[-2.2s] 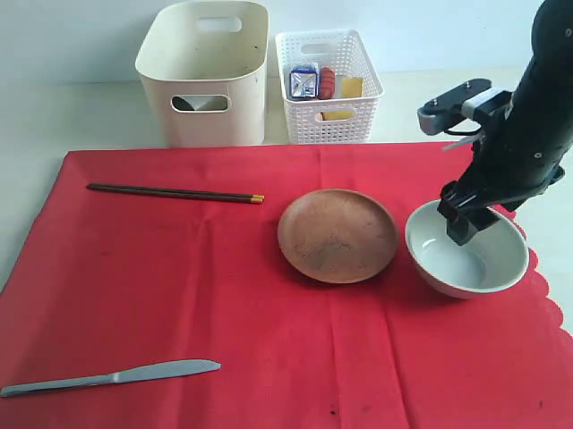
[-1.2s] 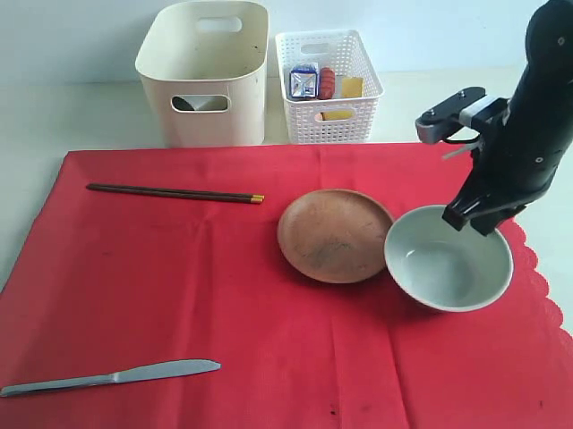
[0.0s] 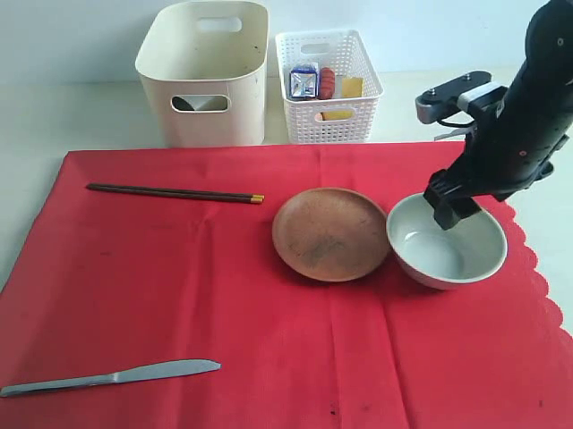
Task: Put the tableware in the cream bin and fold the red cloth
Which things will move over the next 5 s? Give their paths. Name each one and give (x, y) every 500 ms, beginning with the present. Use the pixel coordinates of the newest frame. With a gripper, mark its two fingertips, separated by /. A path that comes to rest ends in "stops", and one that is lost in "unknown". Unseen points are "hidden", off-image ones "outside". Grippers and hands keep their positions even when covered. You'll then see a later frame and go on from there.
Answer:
pale green bowl: (447, 240) (436, 238) (441, 103) (320, 6) (234, 12) (201, 25) (216, 51) (227, 72) (227, 72) (227, 72) hidden
brown wooden plate: (331, 234) (321, 231) stops
robot's right gripper: (439, 221)/(491, 196) (462, 224)/(471, 219) (477, 88)/(480, 86) outside outside (238, 22)/(241, 23) (215, 18)/(252, 22) outside (154, 29)/(157, 28) (147, 147)/(156, 138) (168, 192)/(191, 167)

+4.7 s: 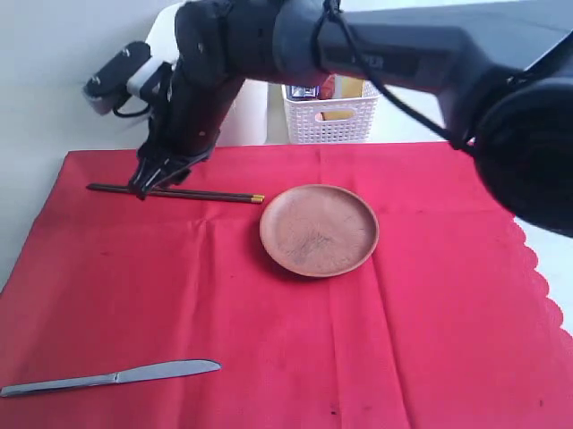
robot's right gripper: (156, 182)/(178, 156) (167, 192)/(188, 168) (168, 196)/(189, 171) (169, 197)/(189, 173) (183, 192)/(184, 191) (183, 190)/(184, 190) (205, 190)/(206, 190) (195, 196)/(215, 176) (200, 209)/(214, 194) (197, 201)/(200, 197) (192, 180)/(193, 180)

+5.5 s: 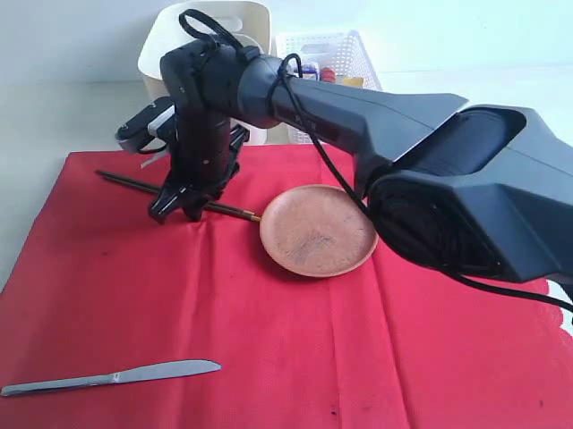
pair of dark chopsticks: (178, 196) (148, 153) (117, 109) (176, 17) (190, 50) (176, 48) stops
brown wooden plate: (319, 231) (318, 232) (318, 233) (318, 233) (318, 233) (318, 233) (318, 234) (316, 236) (315, 236) (309, 243) (289, 213)
robot's right gripper: (190, 216)/(213, 193) (187, 227)/(194, 218) (165, 189)/(172, 180) outside (166, 10)/(212, 4) outside (340, 120)/(340, 120) (361, 229)/(372, 229) (350, 222)/(385, 219) (344, 231)/(358, 230) (340, 202)/(345, 202)

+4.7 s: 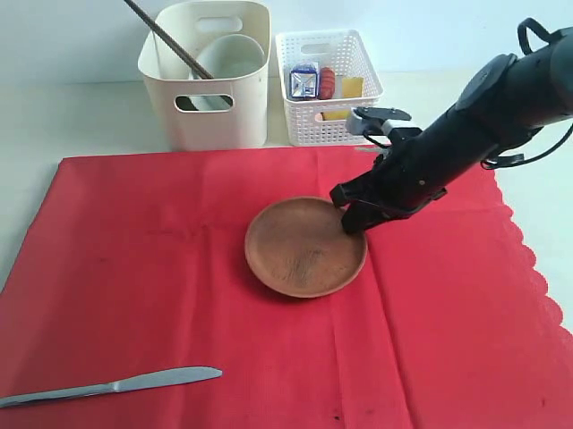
pair of dark chopsticks: (176, 48) (176, 48) (176, 48) (176, 48) (176, 48) (176, 48) (176, 48) (176, 48) (182, 46) (190, 44) (192, 43)
brown wooden plate: (306, 248) (277, 190) (245, 128) (208, 52) (191, 9) (186, 0) (185, 0) (185, 0) (191, 24) (199, 55) (202, 67)
robot's right gripper: (344, 228)/(353, 227) (327, 183)/(332, 183) (293, 92)/(298, 92) (258, 29)/(263, 32) outside outside outside outside outside outside outside

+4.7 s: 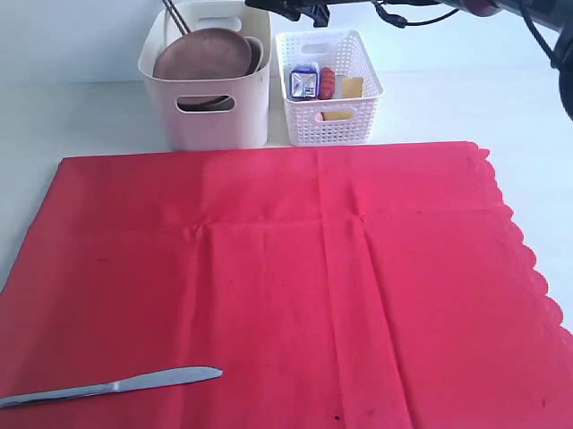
steel table knife: (110, 387) (110, 387) (110, 387) (110, 387) (110, 387) (110, 387) (109, 385) (129, 342) (169, 251) (185, 103) (192, 6)
robot's right gripper: outside outside/(244, 14) (226, 114)/(240, 122) (95, 357)/(119, 317) (49, 388)/(68, 340) (83, 396)/(97, 356) (90, 400)/(94, 386) (101, 370)/(105, 357) (150, 252)/(156, 243) (162, 78)/(171, 74) outside

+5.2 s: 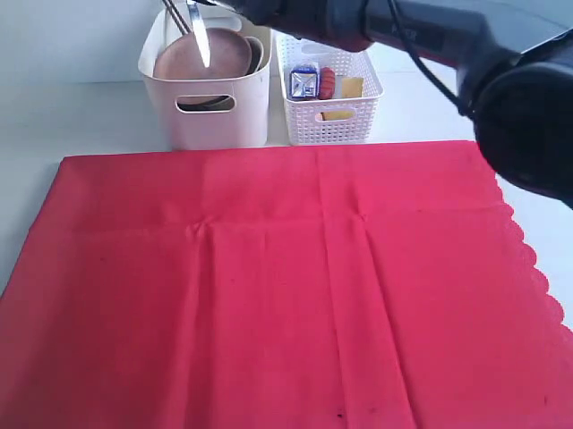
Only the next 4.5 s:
steel table knife: (192, 4) (192, 41) (178, 46) stops
robot's left gripper: outside outside outside outside outside outside outside outside outside (25, 212)/(64, 208)
robot's right gripper: outside outside outside outside outside (406, 90)/(407, 89) (409, 204)/(410, 203) (408, 202)/(408, 202) (404, 199)/(405, 199) (403, 198)/(403, 198)

